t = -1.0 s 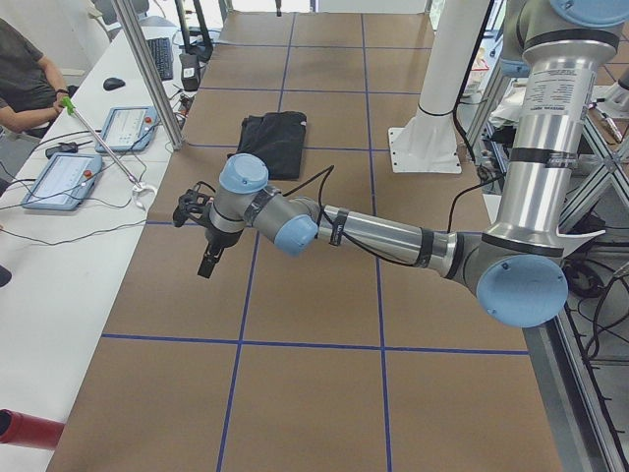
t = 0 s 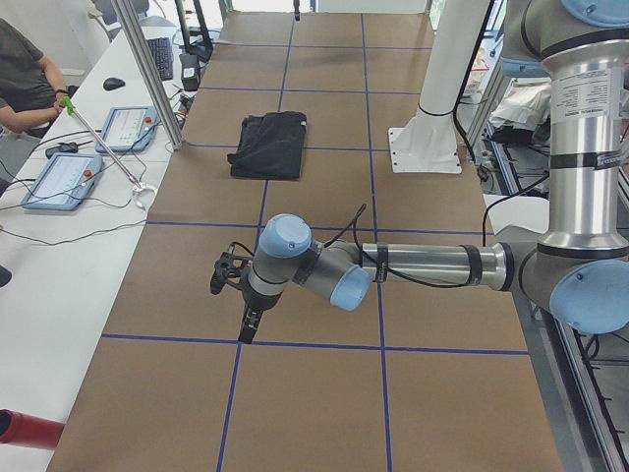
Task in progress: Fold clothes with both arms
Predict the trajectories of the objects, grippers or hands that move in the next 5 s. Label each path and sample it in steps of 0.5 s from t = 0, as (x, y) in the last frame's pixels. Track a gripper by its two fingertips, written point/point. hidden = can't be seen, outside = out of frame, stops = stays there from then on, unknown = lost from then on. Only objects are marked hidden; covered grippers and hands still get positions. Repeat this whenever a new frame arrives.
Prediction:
robot's left gripper: (242, 335)/(252, 302) (251, 340)/(266, 308) (261, 340)/(274, 308) (273, 337)/(284, 303) (270, 330)/(281, 296) (266, 327)/(277, 294) (264, 328)/(275, 295) (262, 331)/(270, 297) stops
robot's right gripper: (299, 21)/(298, 12) (305, 20)/(305, 12) (309, 15)/(309, 8) (316, 13)/(316, 5) (322, 12)/(322, 5) (321, 4)/outside stops

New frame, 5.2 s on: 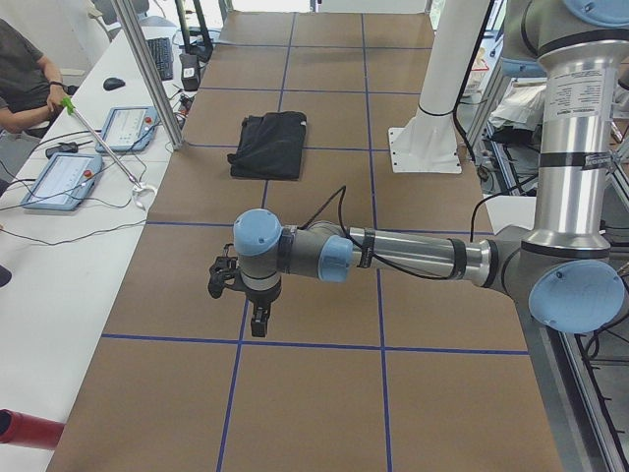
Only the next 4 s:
robot's left gripper: (262, 331)/(269, 297) (262, 332)/(269, 298) (257, 333)/(265, 299) (243, 331)/(253, 299) (245, 337)/(255, 304) (249, 337)/(259, 304) stops

